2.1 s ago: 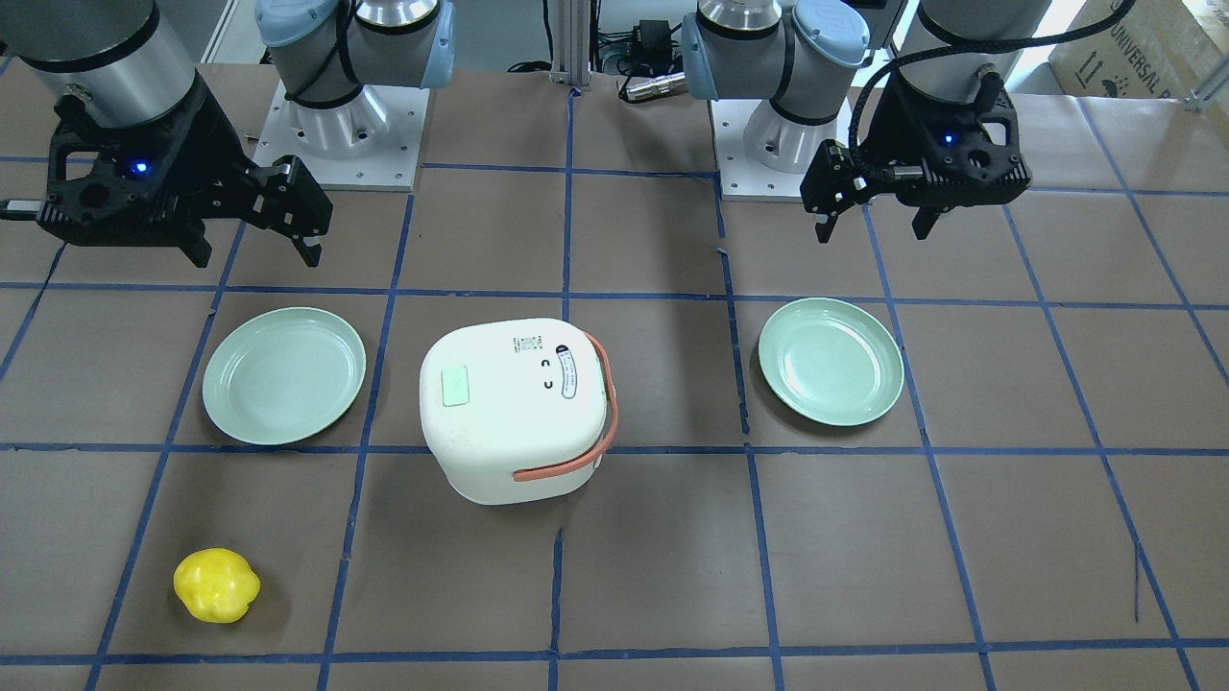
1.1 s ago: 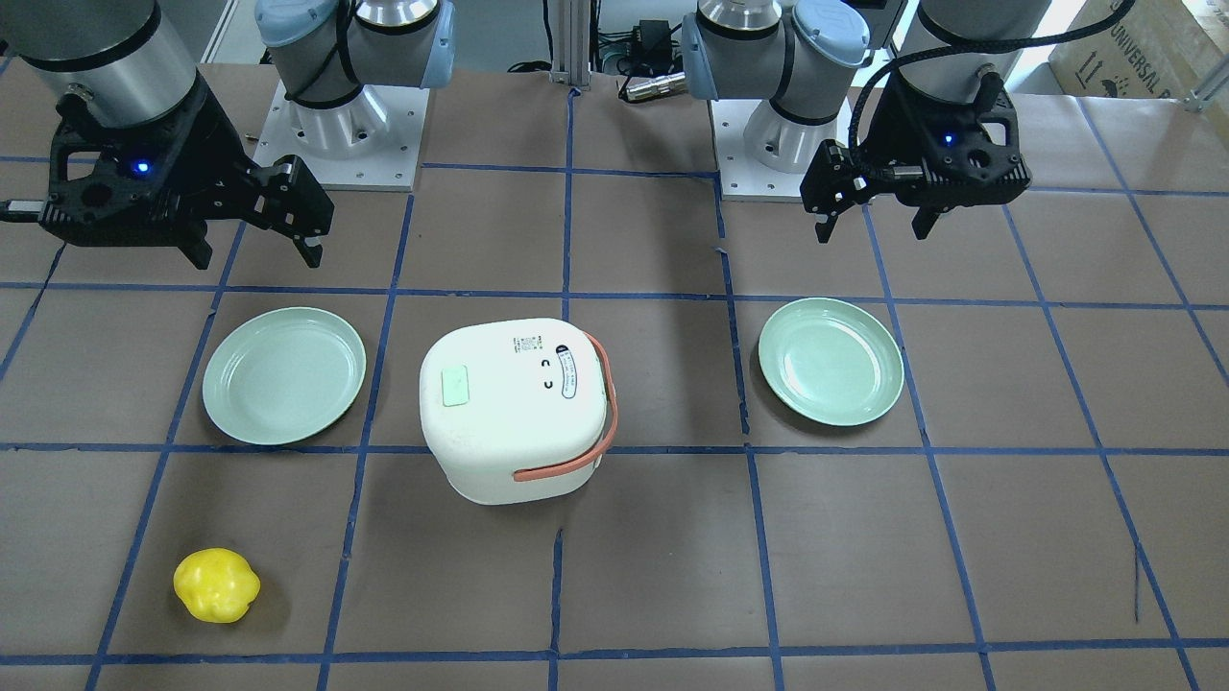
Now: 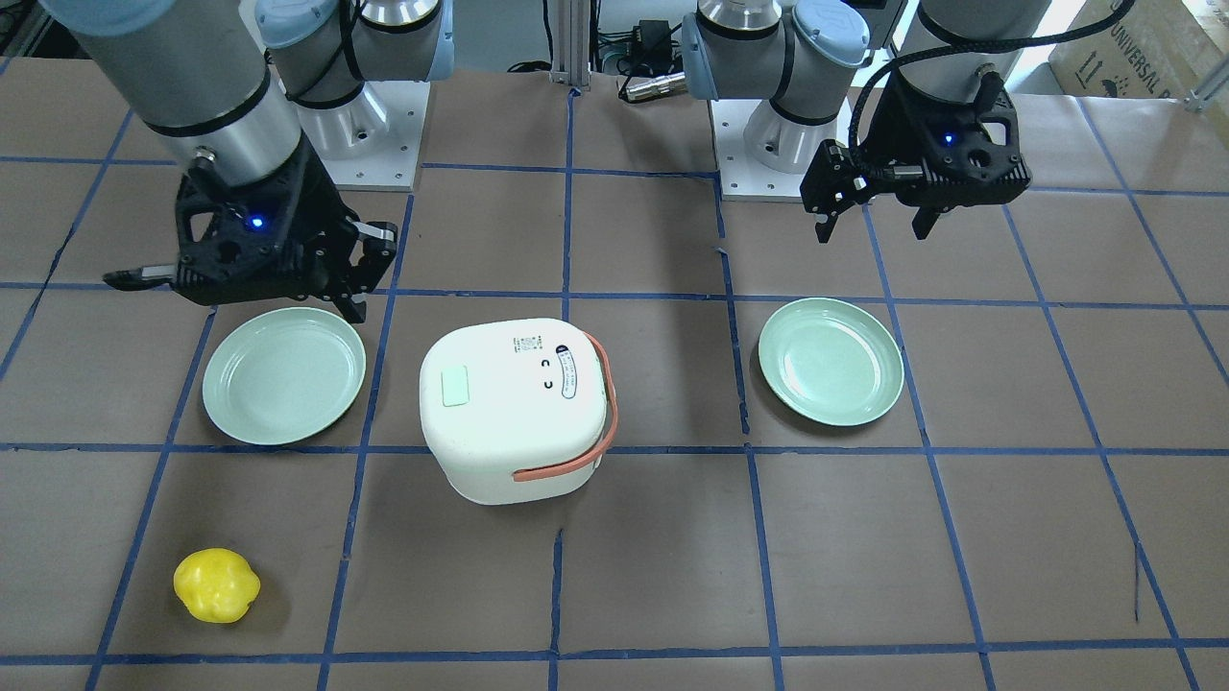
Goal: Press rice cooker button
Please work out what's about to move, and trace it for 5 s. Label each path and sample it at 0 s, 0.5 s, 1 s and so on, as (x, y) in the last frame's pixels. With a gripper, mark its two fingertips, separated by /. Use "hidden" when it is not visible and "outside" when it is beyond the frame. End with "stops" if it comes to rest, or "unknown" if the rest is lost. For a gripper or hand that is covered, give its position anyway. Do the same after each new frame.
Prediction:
robot's right gripper: (354, 311)/(354, 311) (421, 372)/(421, 372) (437, 402)/(437, 402) (441, 402)/(441, 402) (441, 397)/(441, 397) (442, 393)/(441, 393) (442, 392)/(442, 392) (444, 388)/(443, 388) (443, 382)/(443, 382) (449, 376)/(448, 376) (456, 378)/(455, 378)

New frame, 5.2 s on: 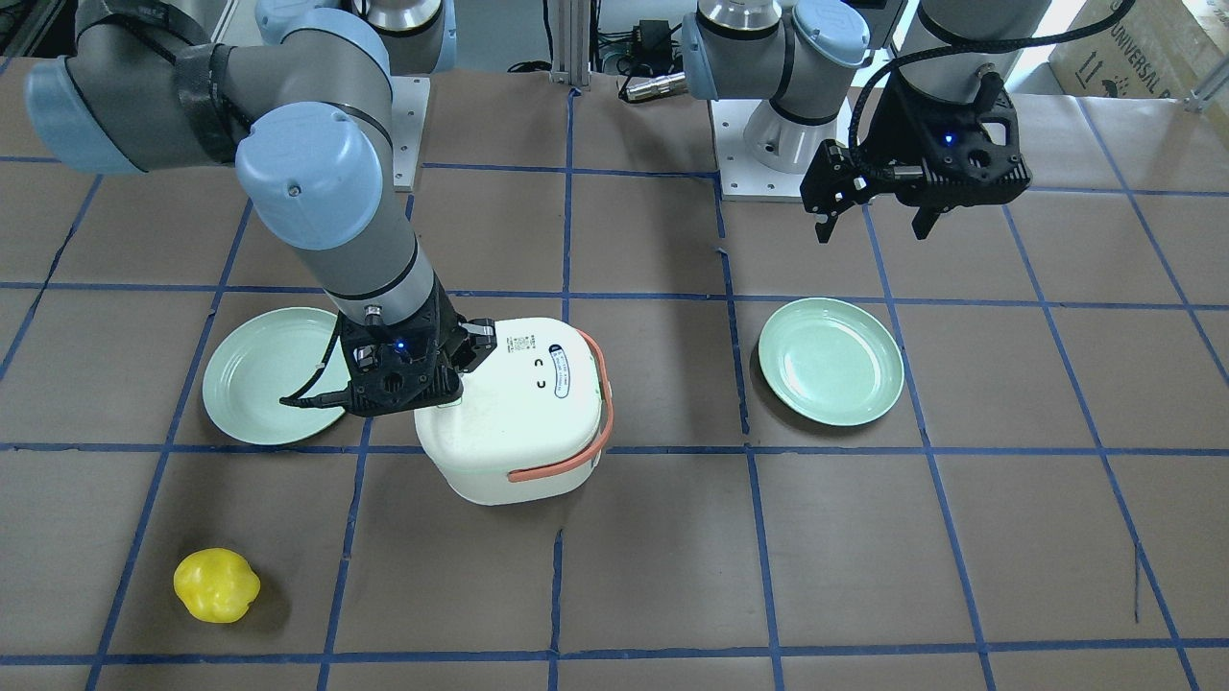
robot's right gripper: (451, 380)/(451, 380) (452, 380)/(451, 380) (451, 378)/(451, 378) (452, 380)/(452, 380) (453, 383)/(453, 383) (450, 380)/(449, 380) (439, 336)/(388, 345) (361, 322)/(252, 331) (297, 322)/(188, 323) (283, 299)/(172, 298) (303, 277)/(195, 278)

